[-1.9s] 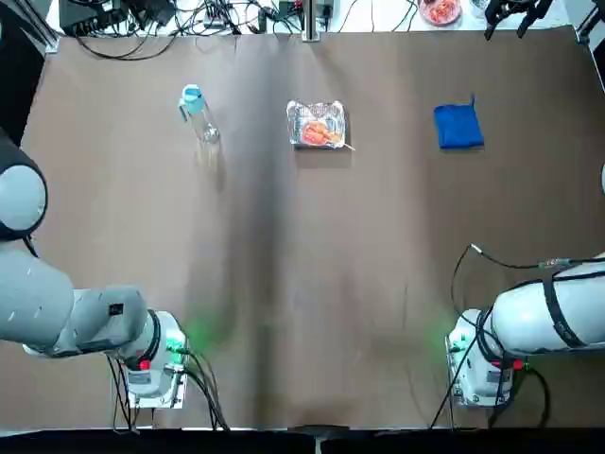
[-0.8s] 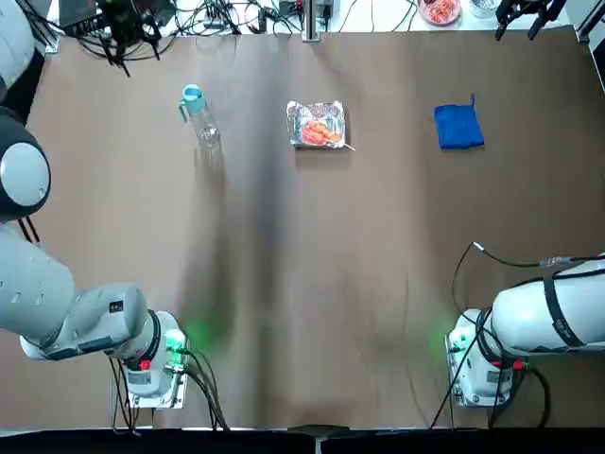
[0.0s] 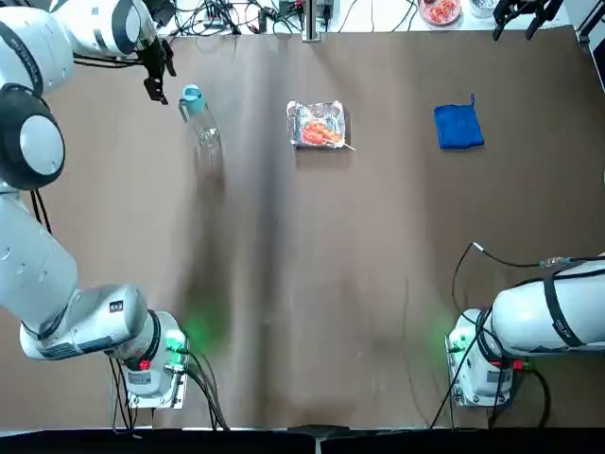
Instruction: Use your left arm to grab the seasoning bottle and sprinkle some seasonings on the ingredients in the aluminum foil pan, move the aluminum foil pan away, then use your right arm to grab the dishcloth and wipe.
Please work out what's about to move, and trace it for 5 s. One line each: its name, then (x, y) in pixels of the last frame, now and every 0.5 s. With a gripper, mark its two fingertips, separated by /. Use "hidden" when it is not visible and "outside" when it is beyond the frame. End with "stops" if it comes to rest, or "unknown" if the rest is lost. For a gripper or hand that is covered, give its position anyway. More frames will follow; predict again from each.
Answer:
clear seasoning bottle with blue cap: (200, 114) (200, 114) (200, 114) (200, 114) (200, 114) (200, 114) (200, 114) (200, 105) (204, 88) (230, 88) (245, 81)
left gripper: (165, 104)/(175, 77) (170, 112)/(179, 85) (175, 120)/(183, 94) (180, 127)/(186, 102) (180, 126)/(186, 107) (181, 124)/(186, 113) (182, 122)/(185, 114) (182, 113)/(185, 108) (187, 95)/(189, 90) (210, 91)/(213, 85) (223, 82)/(228, 77)

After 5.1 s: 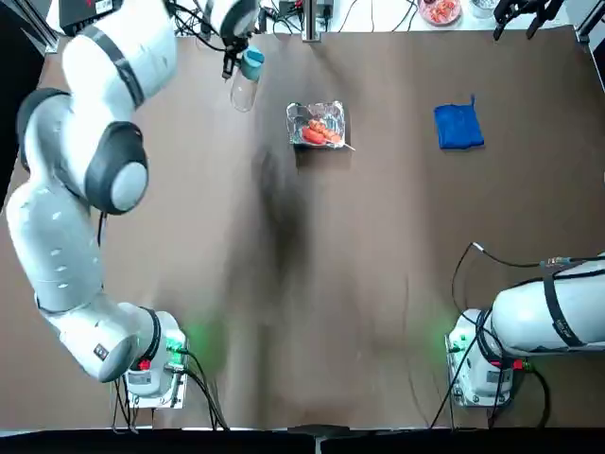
clear seasoning bottle with blue cap: (247, 80) (257, 88) (259, 95) (258, 101) (256, 104) (254, 98) (244, 71) (223, 47) (201, 48) (193, 73) (192, 86)
left gripper: (225, 80)/(230, 76) (237, 90)/(242, 87) (244, 95)/(249, 92) (250, 99)/(254, 96) (253, 99)/(256, 96) (249, 94)/(253, 91) (225, 70)/(229, 66) (201, 52)/(205, 46) (182, 55)/(185, 49) (175, 80)/(179, 74) (174, 93)/(178, 88)

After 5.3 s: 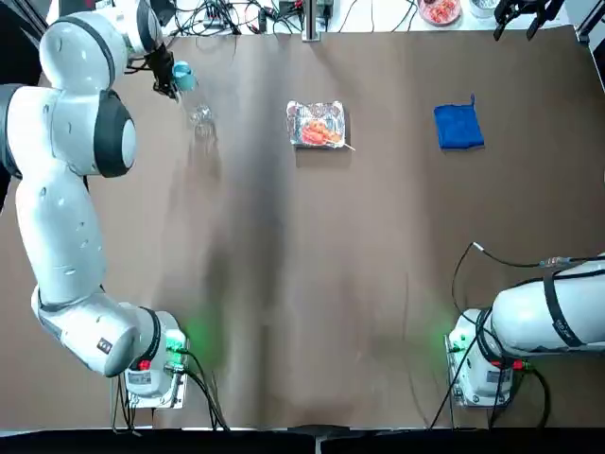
left gripper: (174, 100)/(178, 95) (178, 108)/(181, 102) (174, 106)/(181, 89) (190, 99)/(204, 82) (208, 91)/(229, 76) (227, 88)/(253, 75) (245, 100)/(273, 96) (257, 114)/(282, 111) (267, 128)/(290, 125) (278, 141)/(296, 137) (286, 138)/(291, 136)

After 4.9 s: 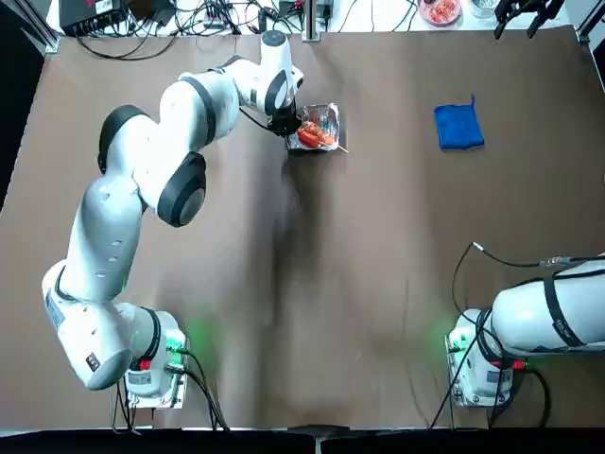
aluminum foil pan with food: (312, 128) (316, 125) (323, 135) (332, 165) (338, 200) (335, 210) stops
left gripper: (285, 139)/(290, 137) (288, 132)/(293, 130) (293, 135)/(298, 132) (300, 164)/(305, 162) (308, 204)/(313, 201) (303, 218)/(318, 212) (289, 182)/(315, 174) (263, 125)/(291, 119) (228, 82)/(258, 82) (182, 47)/(214, 49) (155, 35)/(191, 33)
right gripper: (496, 39)/(529, 38) (496, 39)/(529, 38) (490, 45)/(522, 43) (482, 56)/(512, 58) (485, 61)/(513, 67) (471, 82)/(496, 84) (455, 105)/(476, 104) (449, 119)/(465, 116) (448, 125)/(460, 122) stops

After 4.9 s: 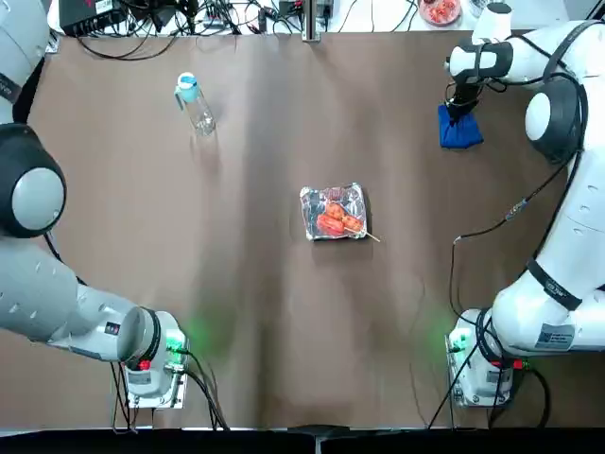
blue dishcloth: (458, 127) (455, 128) (418, 126) (373, 128) (341, 146) (341, 142) (346, 134) (356, 129) (336, 143) (342, 140) (367, 122)
left gripper: (156, 36)/(192, 33) (149, 31)/(186, 30) (142, 33)/(179, 33) (142, 33)/(179, 35) (142, 33)/(179, 36) (138, 33)/(173, 33) (133, 32)/(167, 29) stops
right gripper: (451, 125)/(456, 124) (448, 126)/(452, 125) (415, 118)/(420, 117) (373, 116)/(378, 115) (338, 137)/(343, 136) (337, 134)/(342, 133) (341, 128)/(346, 127) (350, 121)/(355, 121) (332, 137)/(336, 136) (338, 132)/(343, 131) (366, 111)/(370, 111)

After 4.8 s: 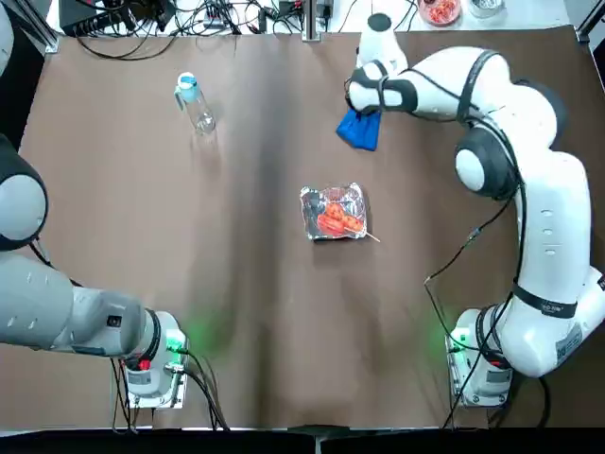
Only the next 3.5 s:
blue dishcloth: (359, 128) (378, 113) (419, 101) (466, 104) (459, 111) (452, 119) (448, 124) (448, 124)
right gripper: (356, 118)/(361, 117) (379, 101)/(384, 100) (419, 91)/(424, 91) (465, 95)/(470, 95) (458, 89)/(470, 88) (450, 82)/(470, 81) (453, 66)/(478, 64) (466, 42)/(493, 40)

